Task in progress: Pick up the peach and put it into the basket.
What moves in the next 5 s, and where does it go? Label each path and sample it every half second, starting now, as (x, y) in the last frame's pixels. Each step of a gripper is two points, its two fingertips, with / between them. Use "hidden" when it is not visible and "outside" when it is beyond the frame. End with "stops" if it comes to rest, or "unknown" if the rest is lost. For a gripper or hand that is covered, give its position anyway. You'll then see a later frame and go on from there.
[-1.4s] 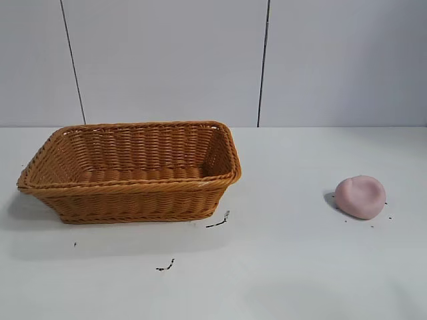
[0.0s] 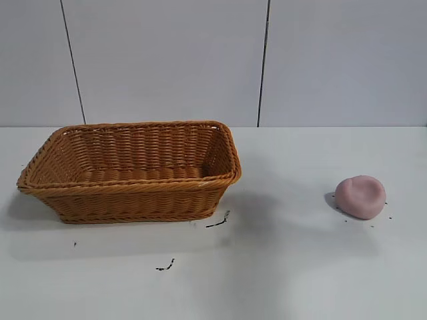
pink peach: (360, 197) (360, 197) (360, 197) (361, 192) (362, 168) (354, 113) (293, 52) (172, 112) (160, 154) (152, 166) (147, 171)
black robot gripper: outside outside outside (337, 191)/(396, 183) (349, 171)/(380, 162) (348, 119)/(363, 108) (286, 58)/(303, 47) (167, 119)/(180, 108) (142, 163)/(174, 151) (147, 101)/(199, 90) (236, 69)/(294, 62)

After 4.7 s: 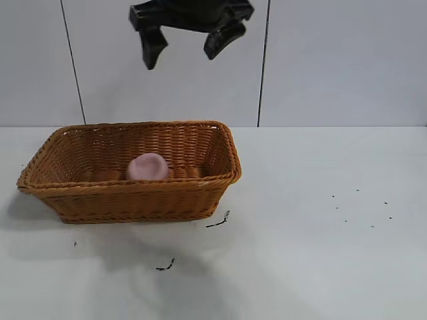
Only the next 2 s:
black robot gripper: (150, 69)/(211, 59) (299, 69)/(356, 65) (342, 85)/(404, 85) (380, 81)/(426, 81) outside

